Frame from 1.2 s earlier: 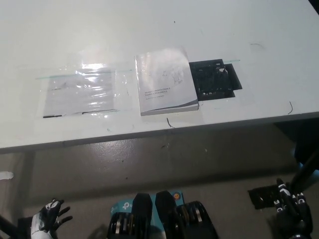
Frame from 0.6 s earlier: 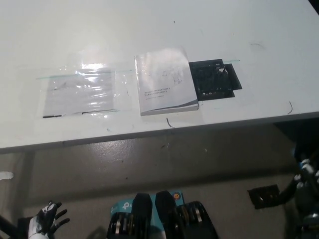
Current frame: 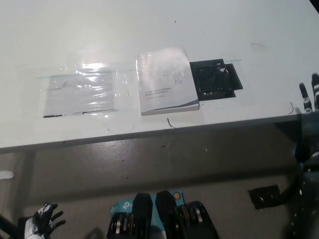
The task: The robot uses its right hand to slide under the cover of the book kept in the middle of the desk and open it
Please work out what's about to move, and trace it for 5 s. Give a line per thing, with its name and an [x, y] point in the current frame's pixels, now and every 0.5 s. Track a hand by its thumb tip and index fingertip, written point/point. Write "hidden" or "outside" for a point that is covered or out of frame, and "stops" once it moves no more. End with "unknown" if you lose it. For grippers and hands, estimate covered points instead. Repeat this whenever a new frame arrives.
white paperback book: [166, 81] [166, 81] [166, 81] [166, 81] [166, 81] [166, 81] [166, 80] [165, 78] [159, 76] [147, 79] [141, 82]
left robot hand: [47, 204]/[56, 205] [46, 208]/[57, 210] [46, 206]/[57, 209] [46, 204]/[57, 206] [46, 204]/[57, 206] [47, 203]/[58, 206] [48, 203]/[59, 205] [48, 206]/[58, 208] [47, 207]/[58, 211] [50, 203]/[61, 207] [53, 198]/[64, 203]
right robot hand: [315, 76]/[318, 78] [287, 31]/[311, 28] [223, 68]/[243, 58] [213, 74]/[230, 66] [201, 74]/[222, 66] [184, 76]/[215, 68] [175, 76]/[202, 65] [156, 65]/[180, 50] [130, 63]/[157, 43] [114, 86]/[142, 64] [108, 102]/[134, 75]

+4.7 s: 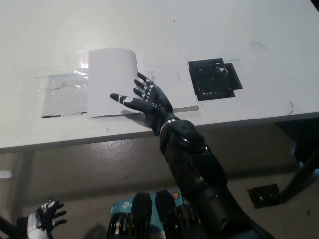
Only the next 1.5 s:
white paperback book: [142, 82] [140, 82] [141, 80] [156, 77]
left robot hand: [51, 200]/[63, 205] [53, 197]/[64, 201] [53, 200]/[64, 204] [53, 208]/[65, 213]
right robot hand: [112, 96]/[139, 74] [106, 106]/[131, 75] [109, 103]/[131, 69] [117, 68]/[143, 35]

